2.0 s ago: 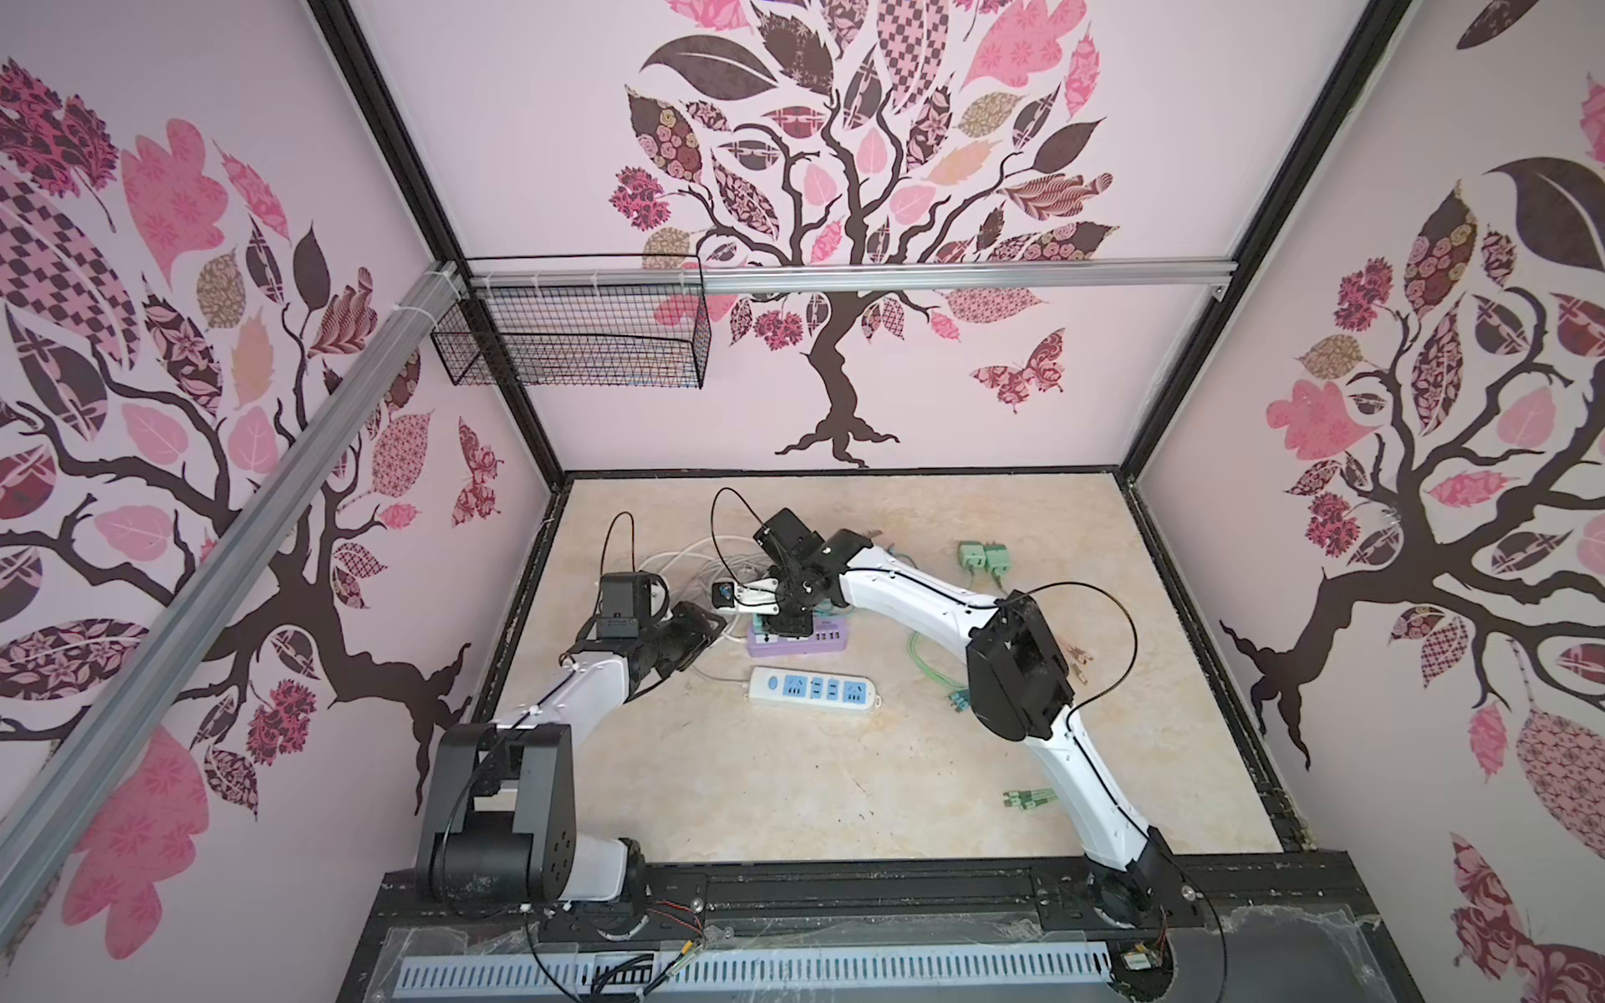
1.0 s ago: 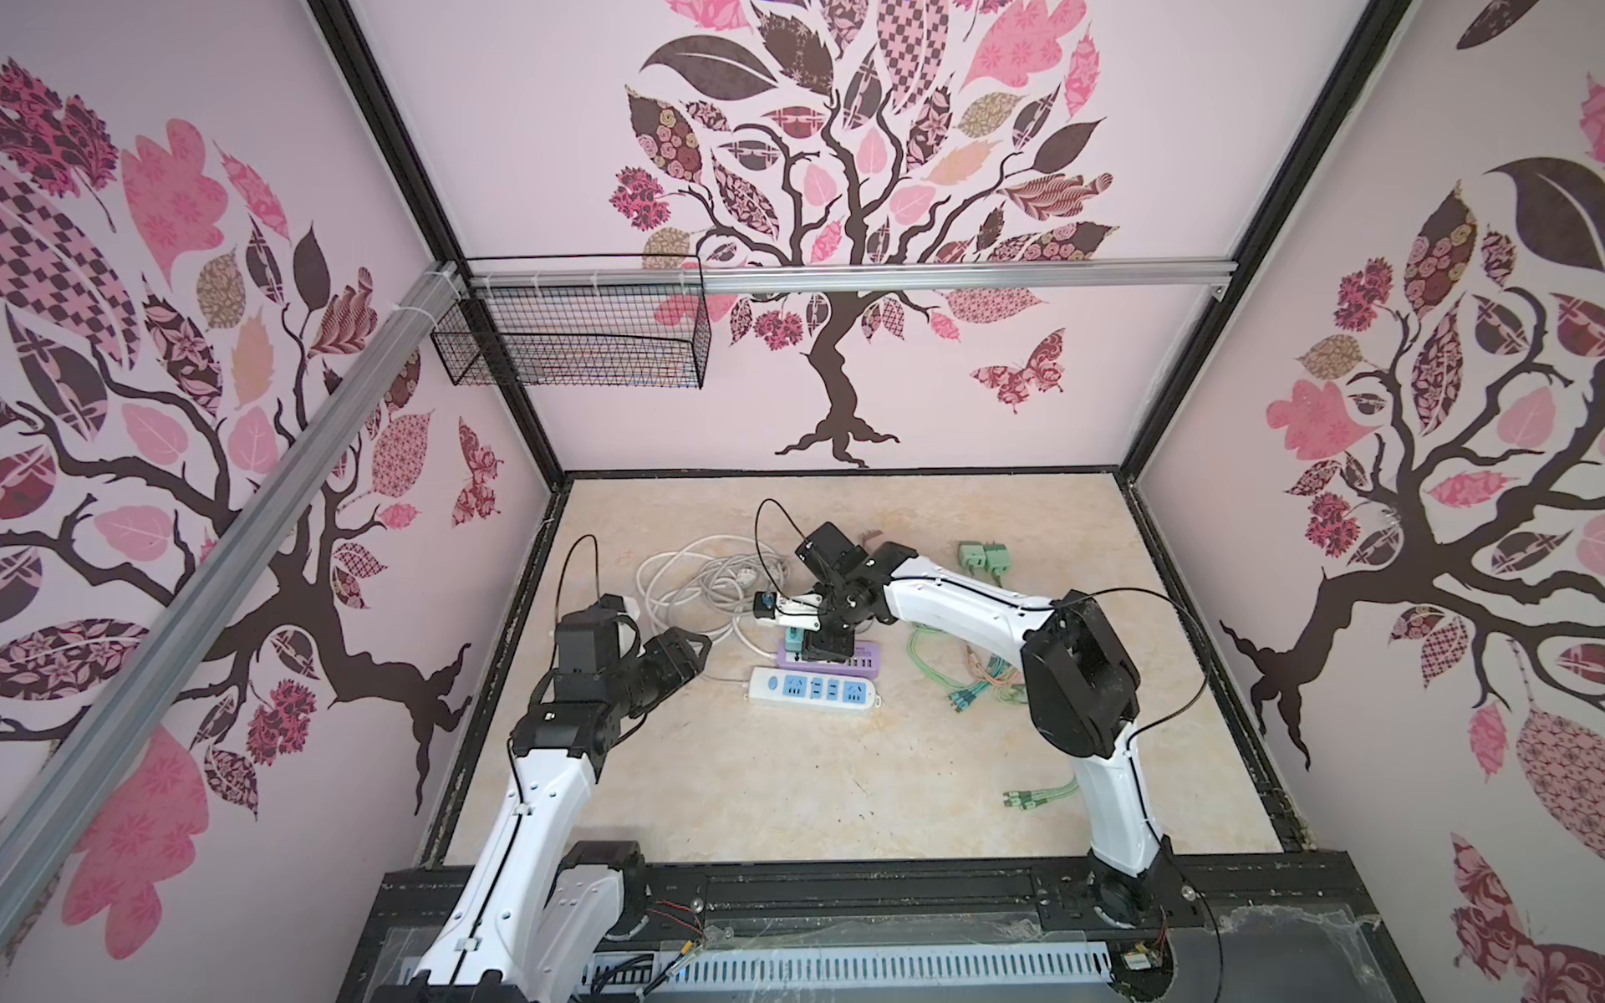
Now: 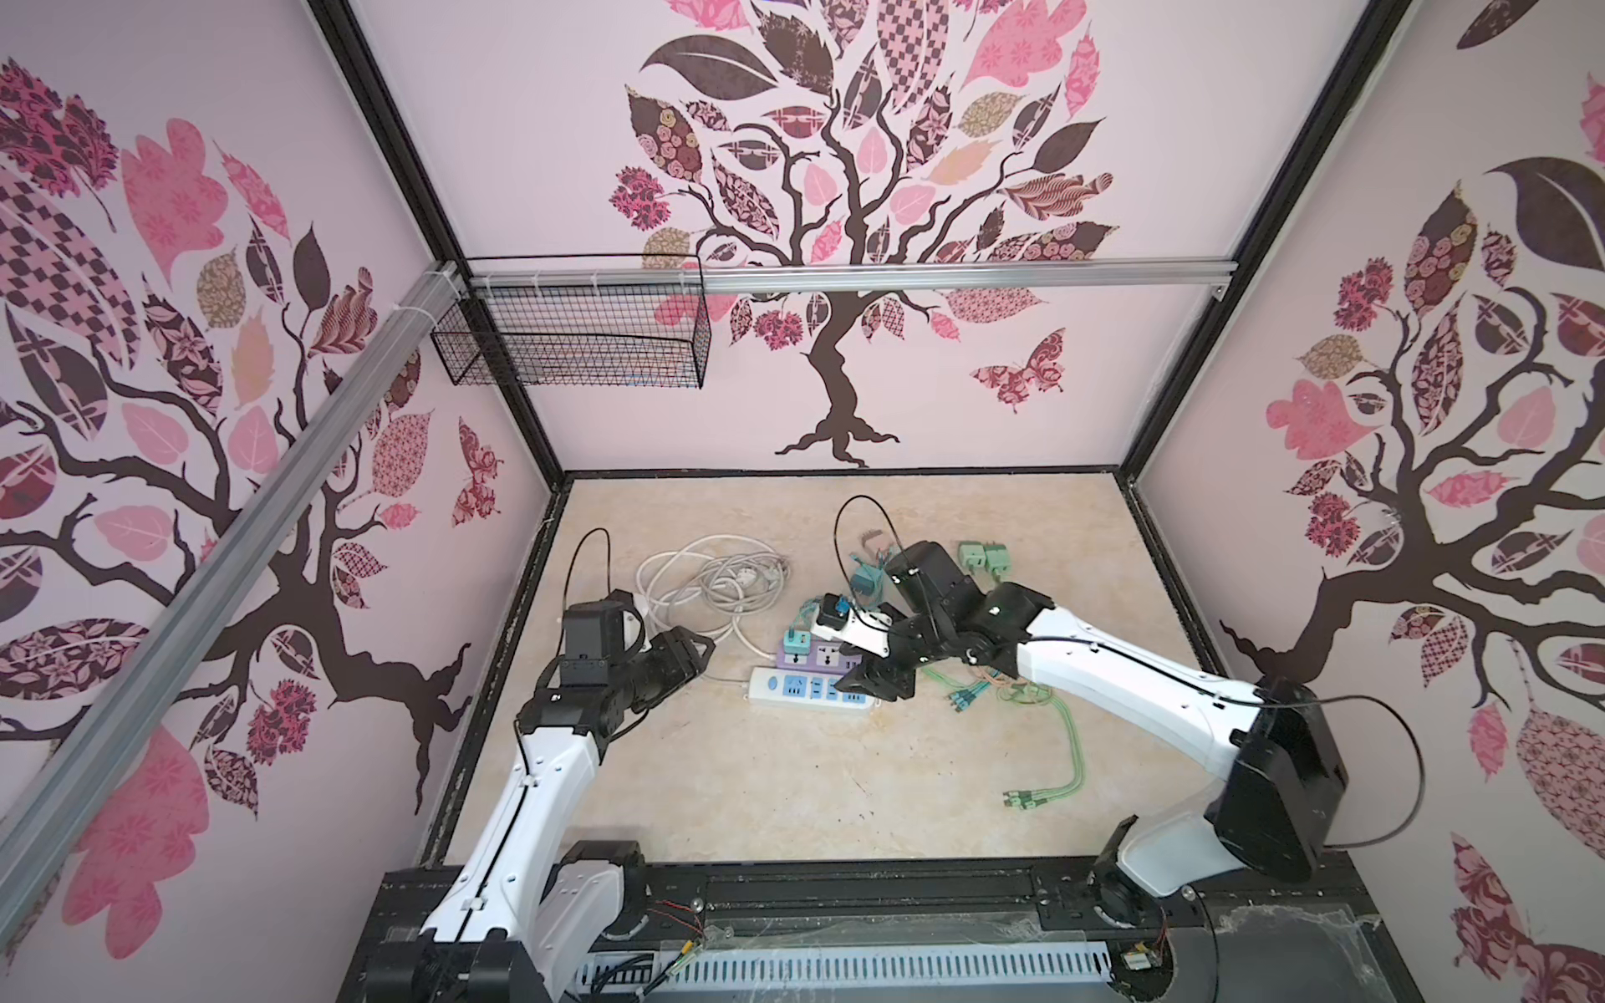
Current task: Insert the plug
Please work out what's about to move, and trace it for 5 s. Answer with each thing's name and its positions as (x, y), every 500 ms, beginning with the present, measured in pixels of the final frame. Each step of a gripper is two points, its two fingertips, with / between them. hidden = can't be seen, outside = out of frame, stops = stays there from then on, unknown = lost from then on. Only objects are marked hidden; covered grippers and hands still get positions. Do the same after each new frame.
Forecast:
robot's left gripper: (684, 666)/(712, 645) (716, 641)/(738, 629) (729, 634)/(746, 624) (753, 642)/(765, 634) (759, 642)/(768, 635) (768, 646)/(775, 641) (770, 645)/(776, 641) (769, 644)/(774, 640) (734, 608)/(745, 599) (711, 615)/(725, 603) (704, 619)/(720, 606)
robot's right gripper: (838, 686)/(843, 652) (880, 641)/(892, 625) (828, 665)/(838, 640) (806, 649)/(814, 624) (792, 649)/(798, 627) (791, 646)/(794, 631) (795, 643)/(797, 629) (795, 642)/(797, 628) (796, 642)/(798, 627) (800, 641)/(805, 617) (813, 668)/(820, 632)

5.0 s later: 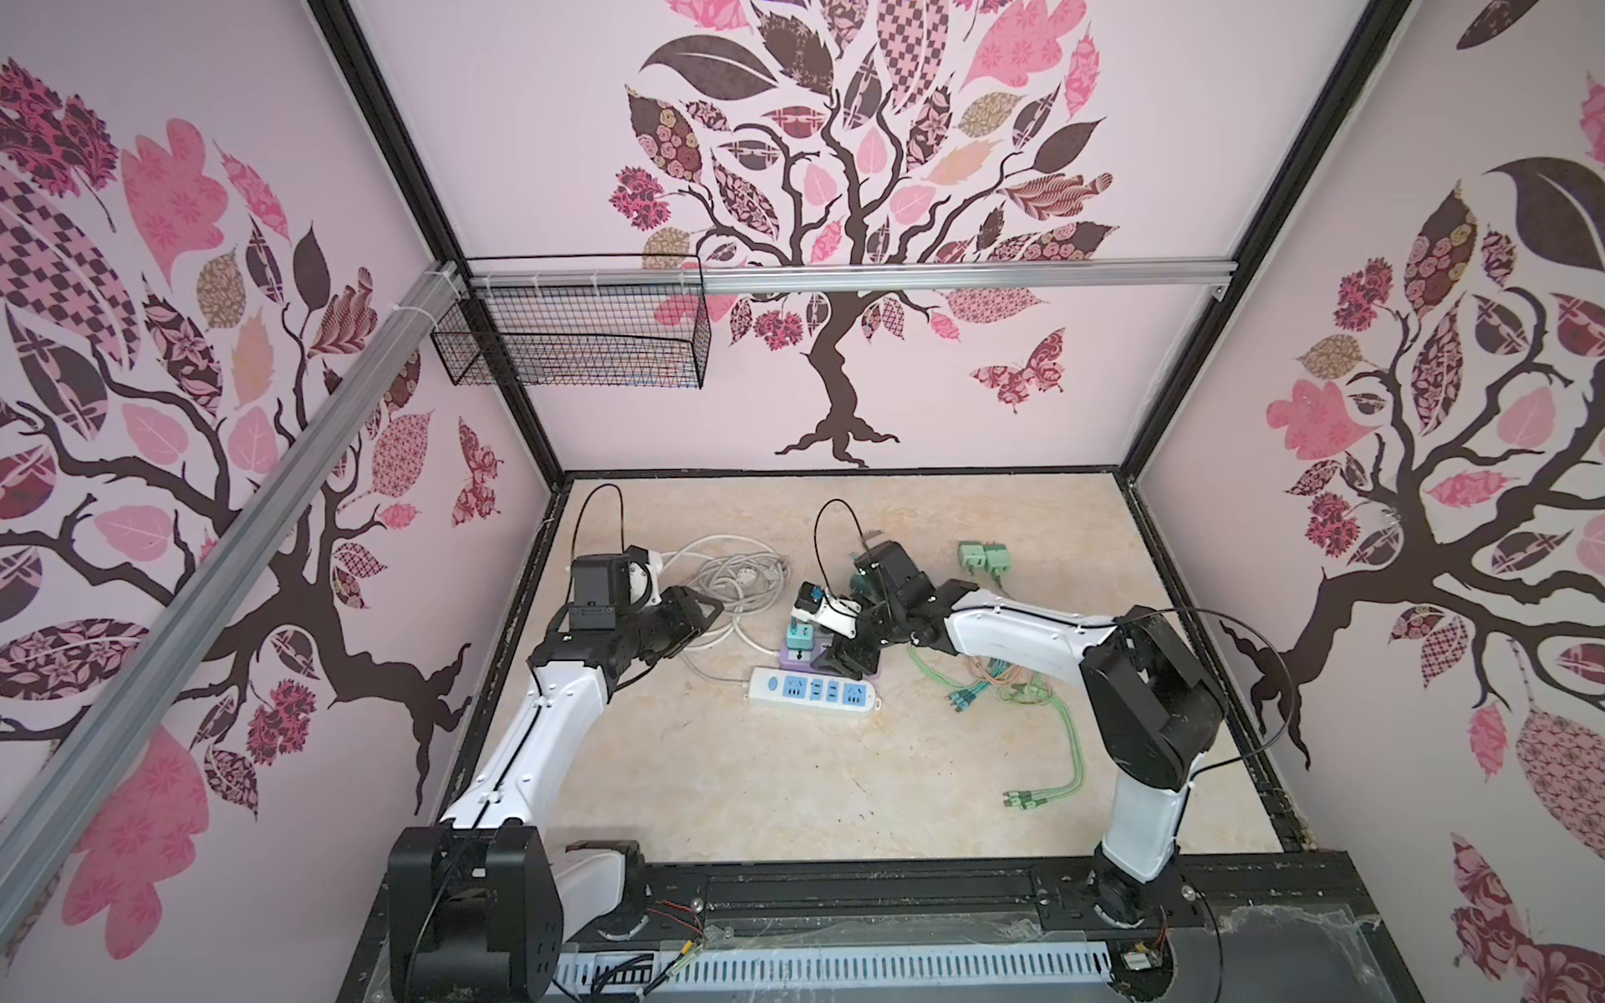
teal cable bundle: (840, 599) (840, 599) (840, 599) (840, 599) (840, 599) (840, 598) (836, 592) (815, 567) (770, 574) stops
robot's left gripper: (704, 619)/(720, 606) (702, 621)/(720, 607) (692, 627)/(720, 609) (685, 637)/(715, 620) stops
robot's right gripper: (813, 668)/(820, 632) (838, 700)/(843, 665) (885, 593)/(909, 578) (871, 593)/(894, 589) (867, 604)/(886, 600) (862, 587)/(876, 585) (870, 594)/(871, 593) (828, 539)/(830, 539) (788, 547)/(791, 546) (822, 555)/(850, 541) (864, 528)/(894, 508)

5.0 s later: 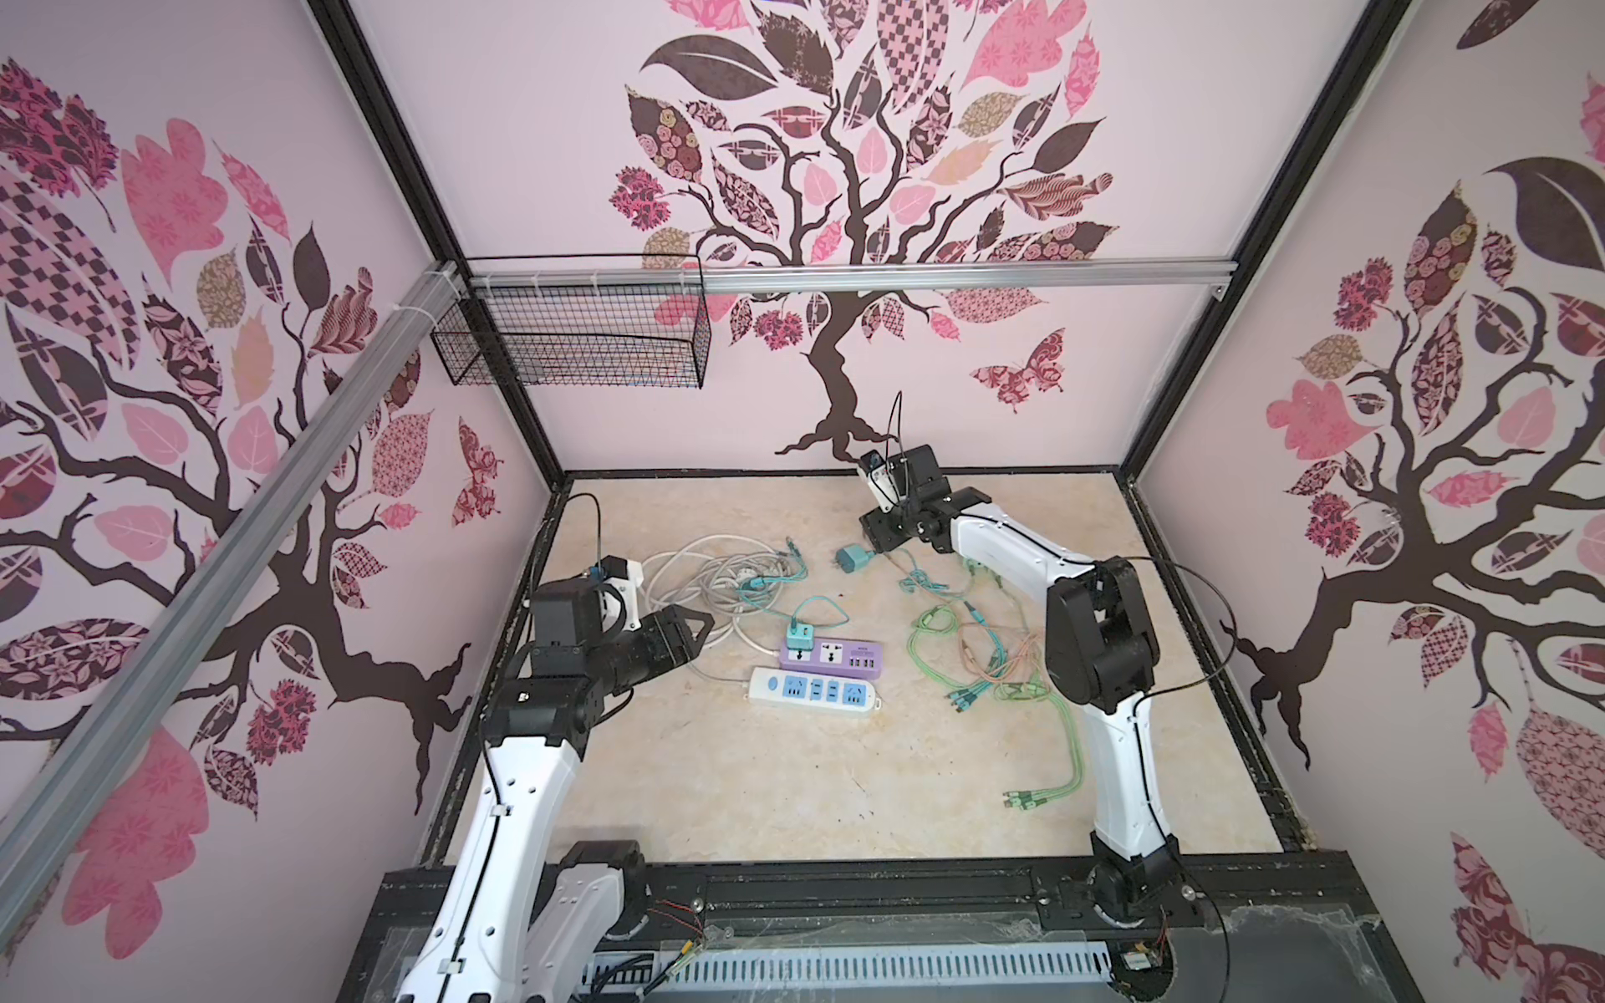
pink charger plug: (878, 542) (878, 542) (878, 542) (878, 542) (884, 523) (892, 514) (881, 595) (861, 632) (841, 651) stops
robot's left gripper: (679, 636)/(711, 621) (672, 651)/(711, 634) (669, 657)/(709, 640) (666, 656)/(707, 640) (666, 652)/(707, 637) (688, 638)/(724, 622) (750, 630)/(778, 620) (791, 643)/(809, 641) (808, 649)/(825, 644) (821, 654)/(832, 651) (822, 653)/(829, 650)
robot's right gripper: (865, 528)/(895, 509) (862, 545)/(891, 527) (870, 541)/(895, 528) (867, 541)/(885, 532) (874, 540)/(892, 531) (894, 506)/(913, 492) (866, 626)/(878, 599) (848, 664)/(856, 634) (829, 677)/(834, 646) stops

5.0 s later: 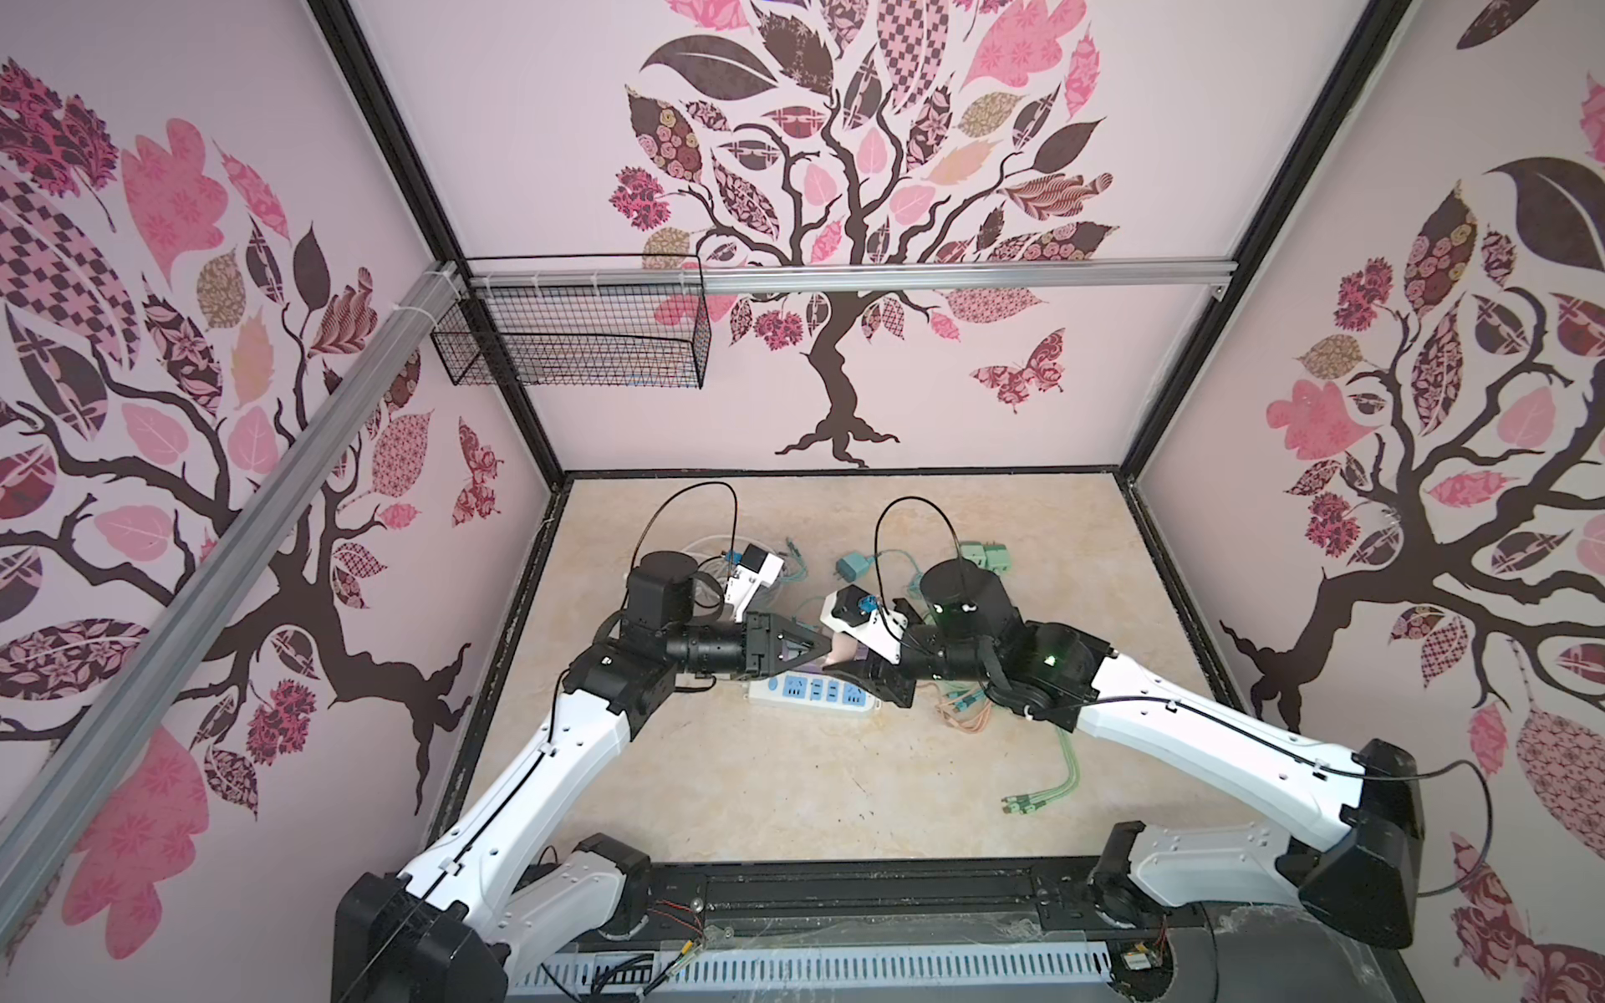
pink charger plug: (840, 647) (845, 631) (856, 608) (866, 590) (868, 597) (866, 600) (864, 596) (861, 591) (855, 589) stops
robot's left gripper: (822, 652)/(829, 649) (819, 614)/(827, 614) (850, 591)/(856, 595) (849, 590)/(853, 595) (852, 601)/(855, 607) (852, 604)/(855, 610) (849, 601)/(853, 607) (843, 592)/(847, 598) (839, 594)/(843, 600) stops
robot's right gripper: (825, 668)/(835, 634) (873, 662)/(894, 624) (881, 644)/(887, 624) (899, 633)/(891, 612) (882, 617)/(873, 602) (874, 611)/(867, 601) (867, 611)/(861, 602) (853, 615)/(852, 606) (855, 612)/(853, 602) (848, 617)/(844, 596) (840, 625)/(838, 611)

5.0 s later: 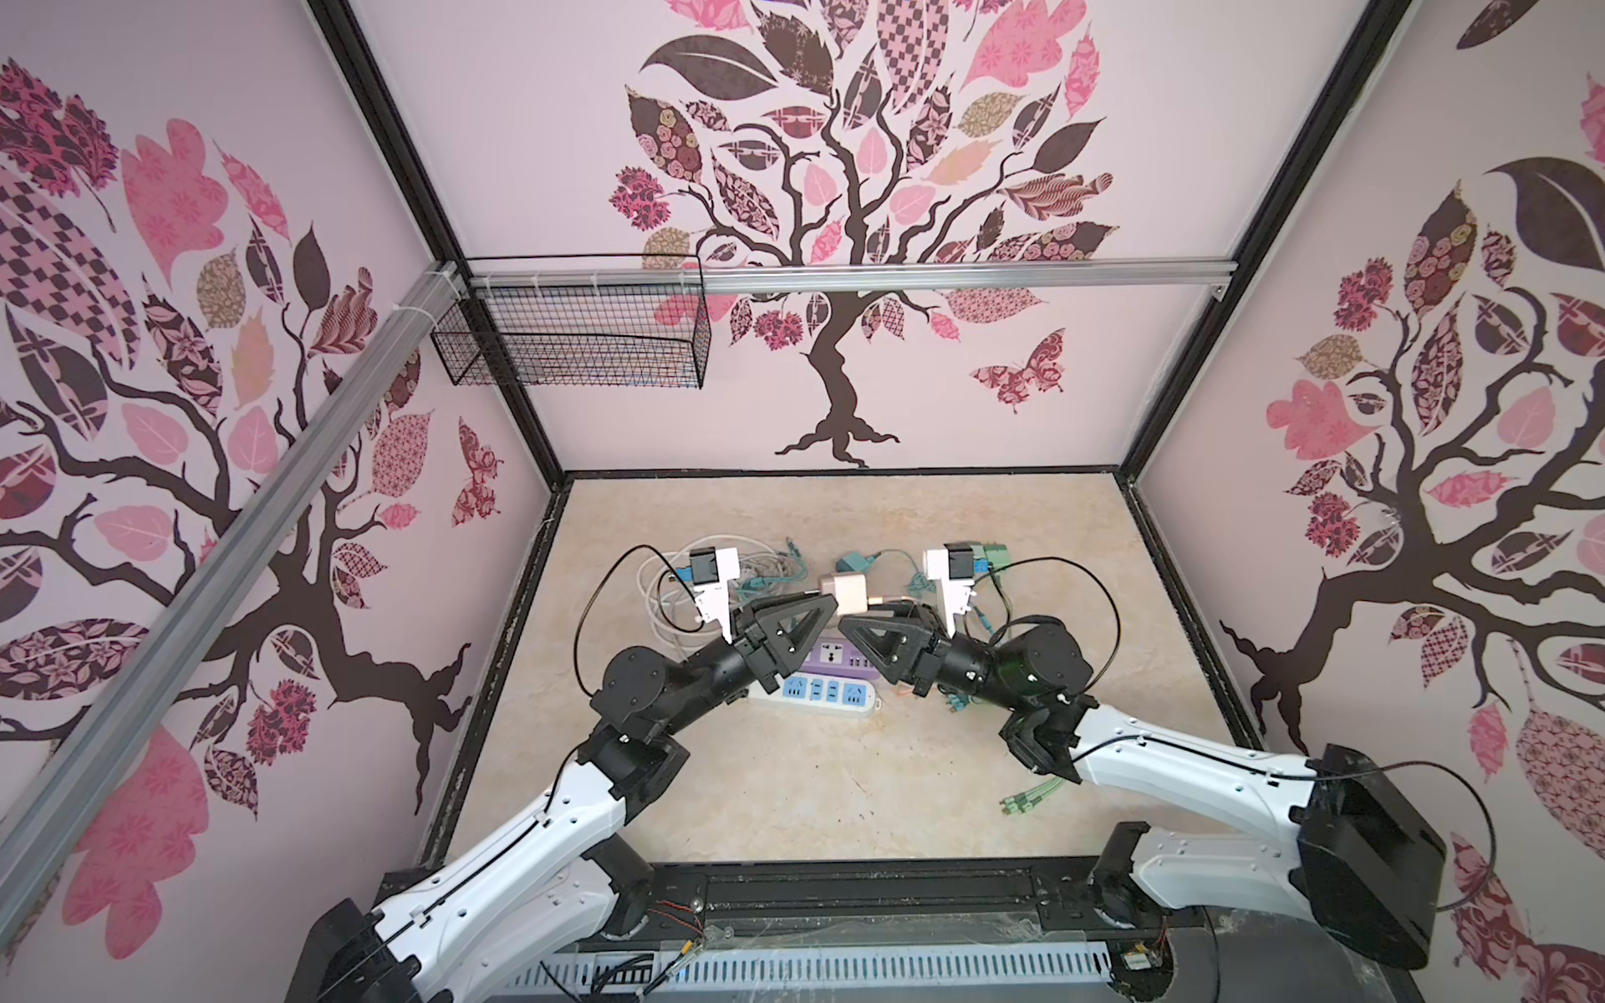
pink charger plug: (848, 592) (848, 592) (850, 589) (869, 596) (879, 611) (863, 626) (833, 635) stops
robot's left gripper: (829, 595)/(834, 601) (831, 596)/(836, 603) (824, 598)/(839, 612) (753, 621)/(790, 628) (733, 661)/(774, 652) (731, 658)/(756, 645) (755, 659)/(773, 650) (768, 654)/(781, 647) stops
robot's right gripper: (840, 625)/(838, 611) (847, 605)/(846, 595) (852, 600)/(852, 592) (878, 590)/(887, 580) (879, 627)/(890, 613) (860, 644)/(868, 629) (836, 658)/(841, 642) stops

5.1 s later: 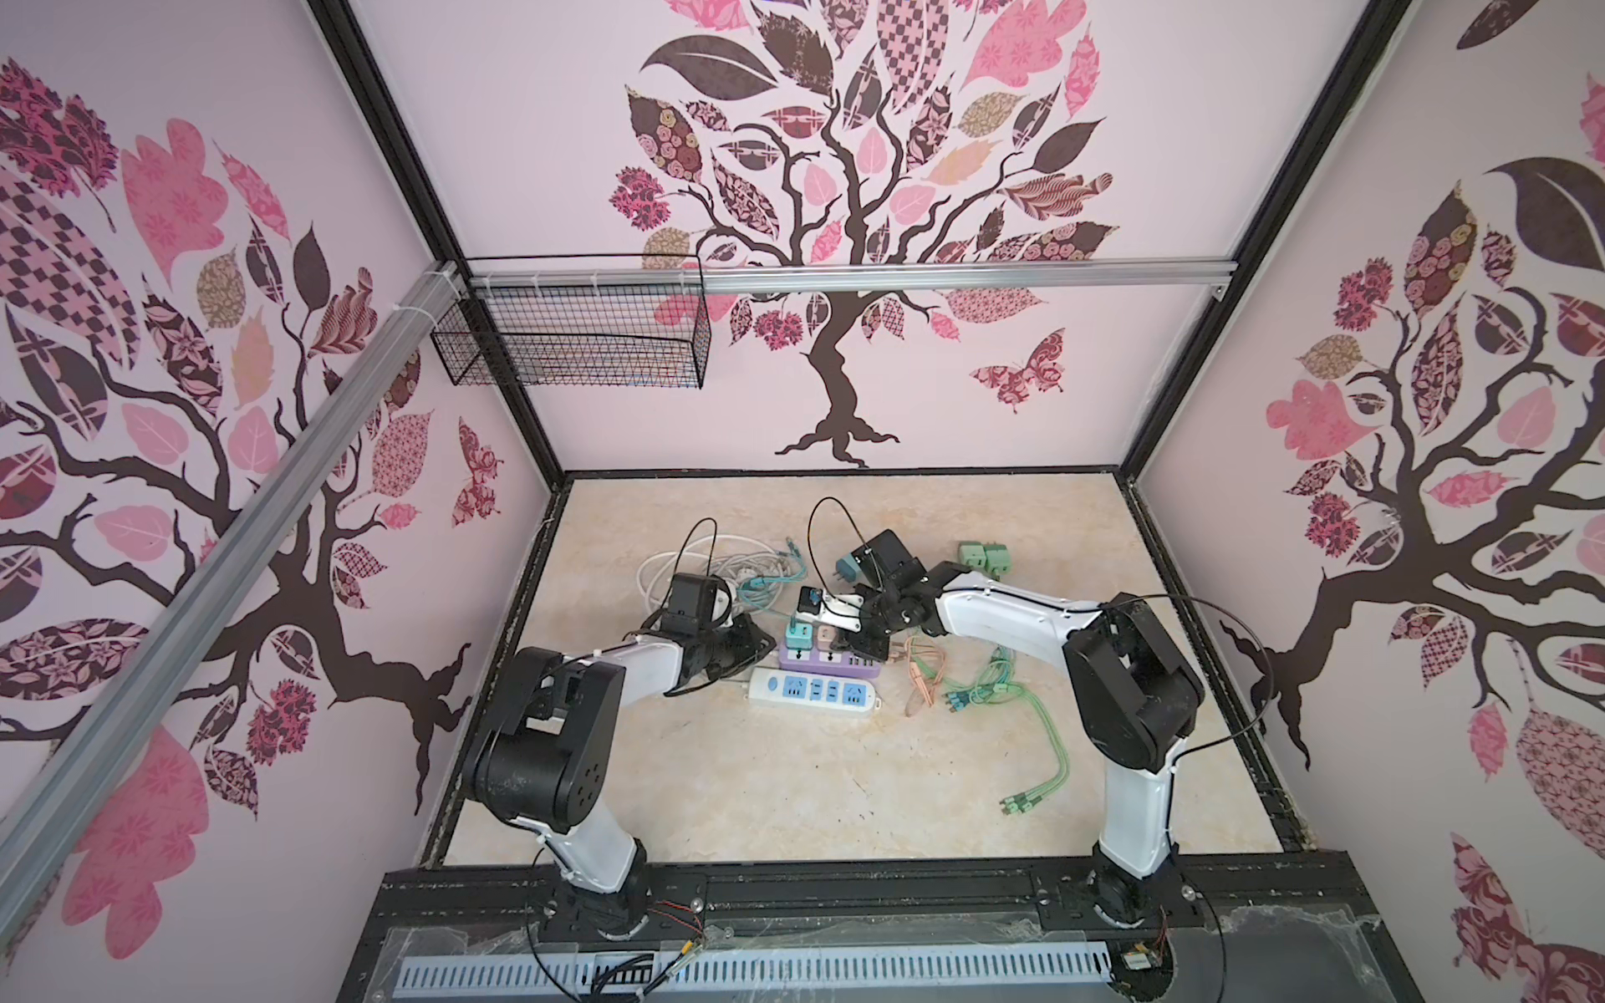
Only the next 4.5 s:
robot's left gripper: (764, 647)/(773, 642) (736, 618)/(748, 611) (700, 621)/(720, 607) (694, 629)/(716, 613) (691, 628)/(715, 612) (691, 628)/(715, 612) (689, 631)/(716, 613) (687, 632)/(717, 614) (689, 634)/(721, 620) (693, 638)/(725, 626)
robot's right gripper: (833, 649)/(835, 633) (831, 646)/(833, 631) (831, 645)/(833, 628) (838, 656)/(845, 628) (844, 662)/(851, 629) (849, 685)/(853, 652) (850, 686)/(851, 649) (878, 632)/(895, 589) (944, 558)/(981, 536) (929, 560)/(963, 535)

